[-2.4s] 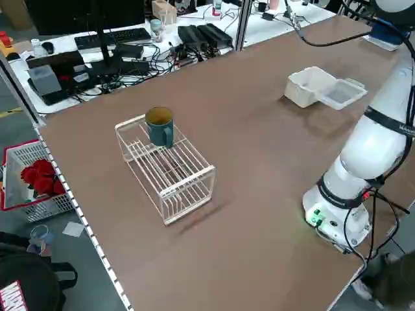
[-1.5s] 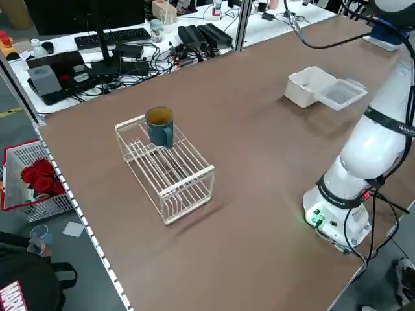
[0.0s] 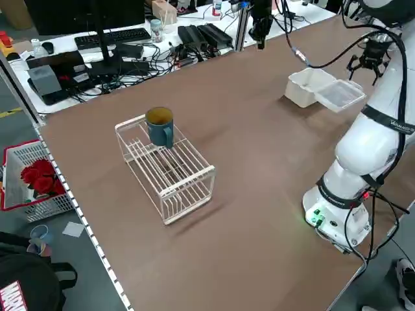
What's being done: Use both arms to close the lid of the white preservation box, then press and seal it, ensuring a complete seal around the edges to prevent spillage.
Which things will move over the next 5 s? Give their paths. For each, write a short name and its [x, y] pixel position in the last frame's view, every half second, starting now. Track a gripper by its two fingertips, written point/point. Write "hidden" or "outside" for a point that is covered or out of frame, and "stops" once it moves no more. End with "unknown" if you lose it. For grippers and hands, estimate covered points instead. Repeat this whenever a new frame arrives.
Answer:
translucent white box lid: [340, 95] [339, 95] [339, 96] [340, 95] [340, 94] [340, 92] [341, 86] [341, 81] [337, 74] [332, 68] [326, 65]
left gripper: [261, 49]/[259, 46] [258, 54]/[256, 51] [255, 58]/[253, 56] [254, 57]/[253, 54] [254, 56]/[253, 53] [253, 55]/[252, 52] [253, 54]/[252, 52] [253, 54]/[252, 51] [253, 55]/[252, 52] [253, 57]/[252, 54] [257, 60]/[256, 58]
right gripper: [350, 80]/[373, 85] [350, 91]/[366, 96] [350, 99]/[360, 104] [352, 97]/[360, 100] [354, 95]/[359, 97] [355, 91]/[359, 92] [355, 80]/[358, 81] [355, 69]/[358, 70] [345, 60]/[350, 62] [333, 51]/[339, 53] [324, 49]/[329, 51]

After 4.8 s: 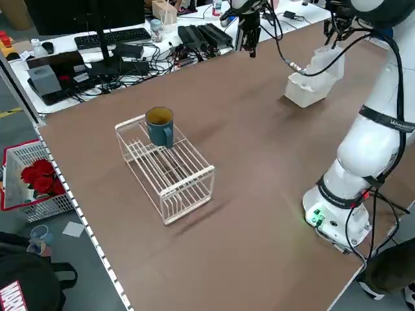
translucent white box lid: [329, 64] [322, 67] [316, 71] [314, 72] [314, 74] stops
left gripper: [253, 58]/[252, 55] [264, 64]/[262, 62] [274, 71]/[272, 69] [281, 76]/[279, 74] [288, 82]/[286, 79] [293, 86]/[291, 84] stops
right gripper: [326, 45]/[333, 49] [320, 54]/[325, 56] [314, 62]/[317, 63] [311, 65]/[317, 66] [310, 67]/[320, 69] [309, 68]/[322, 71] stops

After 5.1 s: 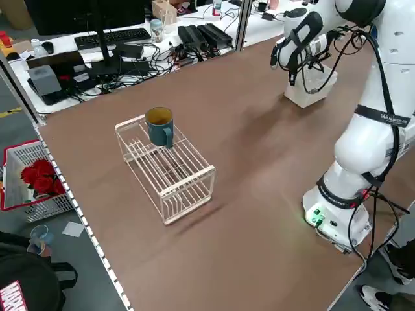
left gripper: [292, 86]/[291, 83] [292, 86]/[291, 83] [292, 86]/[291, 83] [292, 86]/[291, 83] [293, 86]/[291, 83] [293, 86]/[292, 83] [294, 86]/[292, 84] [295, 88]/[293, 86] [298, 84]/[296, 82] [303, 76]/[301, 74] [307, 68]/[305, 66]
right gripper: [309, 69]/[323, 72] [309, 69]/[323, 72] [309, 69]/[323, 72] [309, 69]/[323, 72] [309, 69]/[324, 73] [309, 69]/[324, 73] [310, 70]/[325, 74] [310, 70]/[326, 75] [314, 67]/[328, 71] [319, 60]/[331, 62] [324, 53]/[335, 54]

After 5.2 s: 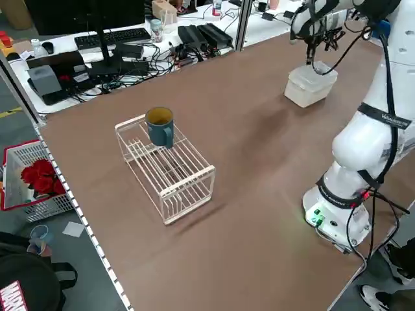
left gripper: [309, 65]/[307, 63] [315, 66]/[313, 64] [321, 68]/[319, 66] [322, 68]/[320, 66] [322, 67]/[320, 65] [322, 67]/[320, 65] [322, 67]/[320, 65] [321, 67]/[319, 65] [321, 67]/[319, 65] [314, 68]/[312, 66] [305, 69]/[303, 67]
right gripper: [326, 51]/[336, 51] [327, 58]/[334, 59] [328, 65]/[332, 67] [328, 66]/[331, 68] [328, 66]/[331, 68] [328, 66]/[331, 68] [328, 67]/[331, 68] [328, 66]/[331, 68] [327, 66]/[330, 67] [325, 59]/[329, 61] [322, 51]/[329, 52]

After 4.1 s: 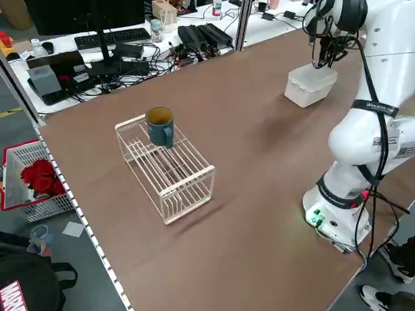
left gripper: [321, 67]/[319, 65] [312, 68]/[310, 67] [304, 70]/[303, 68] [303, 72]/[301, 70] stops
right gripper: [327, 66]/[330, 67] [324, 57]/[329, 59] [322, 51]/[329, 53] [321, 53]/[328, 55] stops

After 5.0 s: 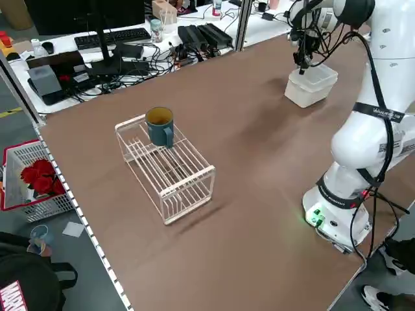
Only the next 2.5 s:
left gripper: [302, 75]/[300, 73] [298, 61]/[296, 59] [294, 48]/[292, 46] outside outside outside

